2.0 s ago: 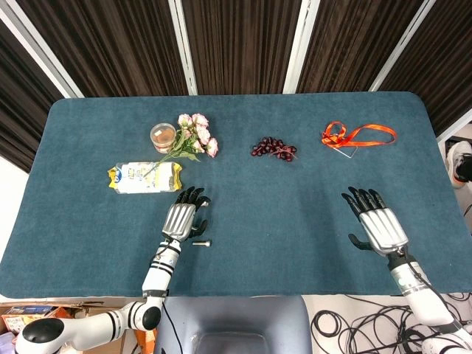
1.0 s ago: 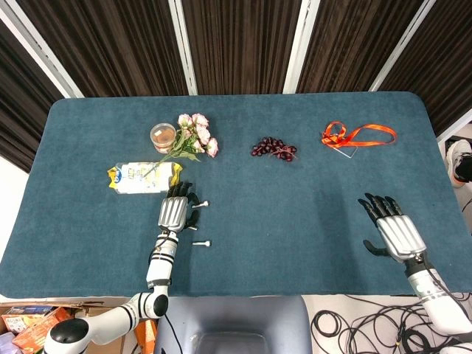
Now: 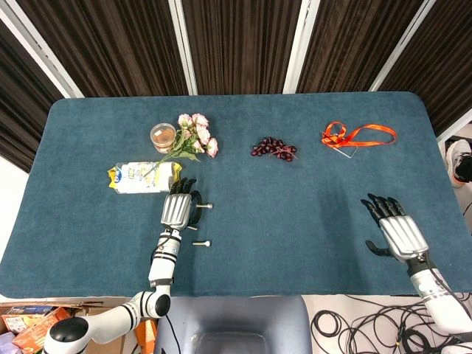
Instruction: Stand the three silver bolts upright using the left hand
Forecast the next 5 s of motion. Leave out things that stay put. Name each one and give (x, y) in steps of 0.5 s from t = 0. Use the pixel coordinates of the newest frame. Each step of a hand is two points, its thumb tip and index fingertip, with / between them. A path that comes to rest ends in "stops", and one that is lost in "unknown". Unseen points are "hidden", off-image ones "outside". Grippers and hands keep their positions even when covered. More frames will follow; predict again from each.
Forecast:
silver bolt: (190, 226) (190, 226) (190, 226) hidden (190, 226) (190, 226) (190, 226) (190, 226) (190, 226) (190, 221) (190, 216)
left robot hand: (200, 208)/(200, 204) (206, 207)/(206, 202) (210, 206)/(210, 201) (215, 211)/(218, 196) (204, 227)/(209, 211) (195, 234)/(198, 224) (194, 231)/(195, 225) (195, 230)/(197, 225) (195, 230)/(197, 225) (195, 224)/(195, 220) (193, 219)/(193, 214)
right robot hand: (367, 241)/(361, 200) (367, 240)/(362, 199) (369, 240)/(365, 199) (373, 240)/(369, 199) (376, 245)/(372, 204) (376, 249)/(372, 207) stops

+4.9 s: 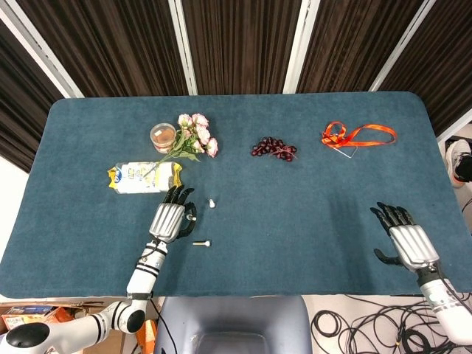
silver bolt: (191, 218) (187, 211) (184, 205) (179, 199) stops
left robot hand: (194, 221)/(194, 215) (190, 214)/(190, 209) (186, 207)/(186, 201) (181, 202)/(180, 196) (177, 199)/(176, 194) (178, 202)/(180, 186) (176, 229)/(179, 212) (177, 251)/(181, 236) (198, 254)/(199, 241) (200, 251)/(201, 241) (199, 248)/(200, 241)

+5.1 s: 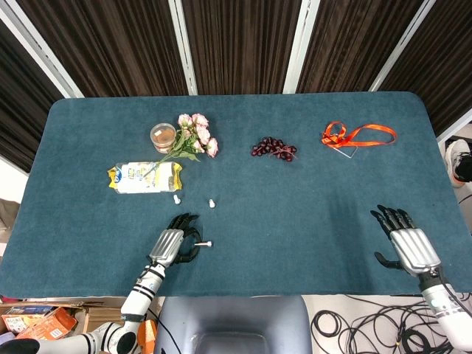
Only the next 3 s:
left robot hand: (198, 247)/(199, 241) (199, 246)/(199, 240) (201, 244)/(202, 238) (205, 244)/(206, 239) (209, 248)/(211, 242) (207, 247)/(210, 238) (190, 249)/(197, 221)
bystander's hand: outside outside (20, 154)/(13, 159) (14, 151)/(9, 155) (21, 146)/(16, 151) (29, 142)/(23, 146) (30, 143)/(24, 147)

